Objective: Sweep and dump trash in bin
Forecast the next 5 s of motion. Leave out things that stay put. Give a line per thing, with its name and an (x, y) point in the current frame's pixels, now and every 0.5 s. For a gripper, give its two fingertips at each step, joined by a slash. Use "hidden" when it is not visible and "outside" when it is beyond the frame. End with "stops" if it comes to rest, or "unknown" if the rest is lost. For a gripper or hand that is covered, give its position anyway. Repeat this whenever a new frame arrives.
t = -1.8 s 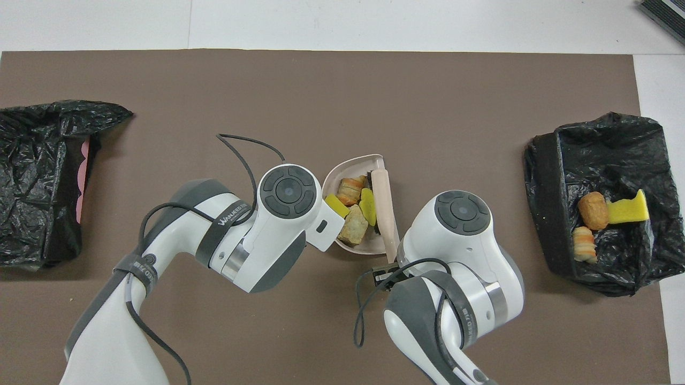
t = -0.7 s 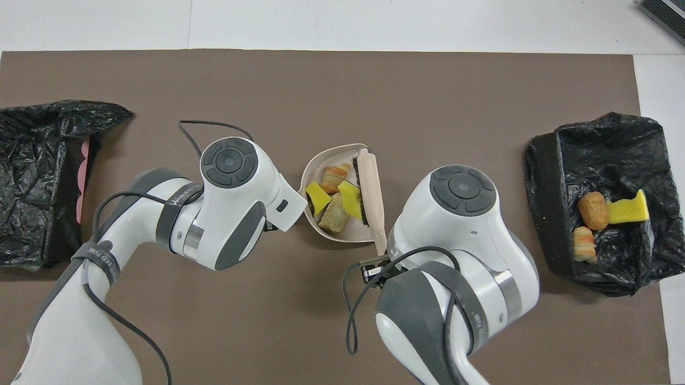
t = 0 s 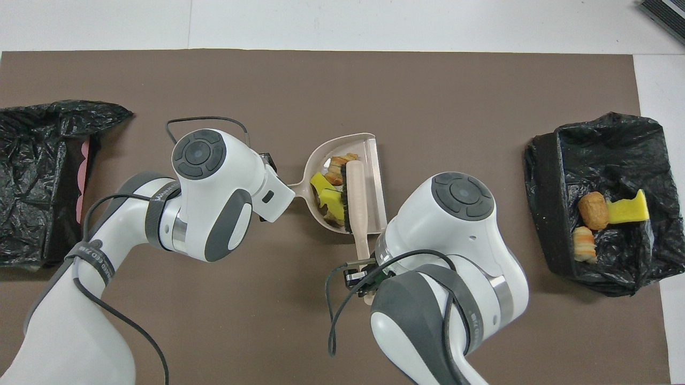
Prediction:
beige dustpan: (325, 184) (321, 181) (317, 179) (280, 170) (232, 166) (169, 173) (113, 182) (65, 191) (19, 198) (2, 194) (0, 187)
beige hand brush: (361, 229) (379, 218) (397, 208) (387, 238) (353, 286) (329, 319) stops
small striped croissant piece: (339, 168) (335, 165) (330, 162) (298, 152) (254, 146) (195, 150) (143, 157) (92, 166) (33, 170) (0, 163) hidden
tan bread piece: (333, 209) (330, 204) (326, 200) (290, 191) (243, 187) (178, 192) (122, 201) (69, 211) (24, 218) hidden hidden
yellow and green sponge piece: (333, 202) (340, 194) (347, 186) (312, 177) (265, 173) (200, 177) (145, 184) (93, 194) (33, 200) (0, 196) (3, 196)
small yellow sponge piece: (321, 185) (316, 184) (311, 183) (277, 173) (230, 166) (167, 169) (112, 175) (59, 183) (13, 190) hidden hidden
robot's left gripper: (277, 198)/(276, 185) (274, 196)/(272, 183) (265, 192)/(264, 179) (228, 178)/(228, 165) (173, 169)/(174, 155) (106, 169)/(110, 155) (25, 176)/(30, 161) outside outside outside outside
robot's right gripper: (374, 289)/(362, 291) (399, 269)/(387, 270) (411, 269)/(398, 270) (409, 292)/(396, 293) (359, 363)/(346, 364) outside (334, 384)/(322, 384) (334, 380)/(317, 380) (351, 328)/(314, 321) (434, 240)/(393, 225) (533, 190)/(483, 178)

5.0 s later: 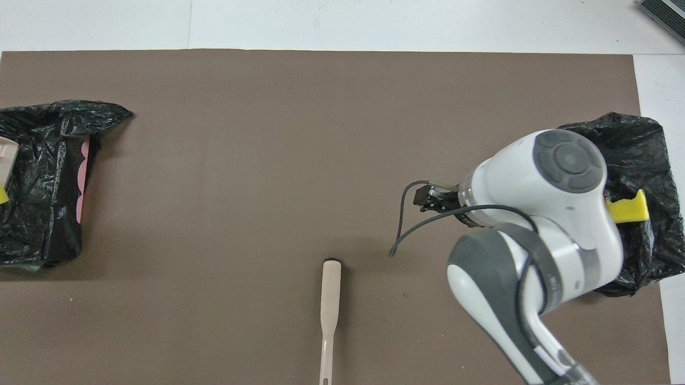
beige dustpan: (0, 187) hidden hidden (2, 158) (40, 164) (117, 171) (210, 172) (276, 174) (333, 178) (333, 184) (333, 184)
yellow and green sponge piece: (1, 196) (36, 206) (36, 206) (36, 206) (36, 206) (36, 206) hidden hidden (36, 206) stops
robot's left gripper: outside outside outside outside outside (55, 192)/(52, 175) (158, 219)/(146, 207) (264, 227)/(249, 221) (327, 219)/(313, 217) (336, 219)/(322, 218) (327, 200)/(287, 201)
robot's right gripper: (529, 191)/(479, 179) (600, 185)/(538, 178) (608, 177)/(545, 170) (641, 182)/(572, 174) (662, 183)/(593, 171) (654, 203)/(587, 191) (655, 197)/(588, 193) (655, 196)/(588, 192) (656, 193)/(590, 188) stops

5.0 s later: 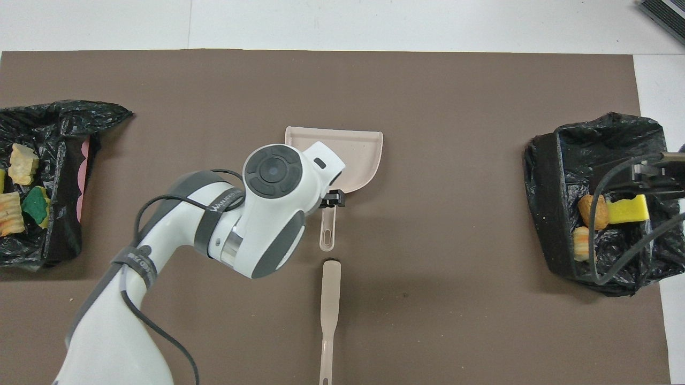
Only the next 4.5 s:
robot's left gripper: (330, 202)/(290, 203) (263, 164)/(221, 166) (160, 162)/(114, 158) (91, 172)/(39, 172) (54, 186)/outside (54, 194)/outside stops

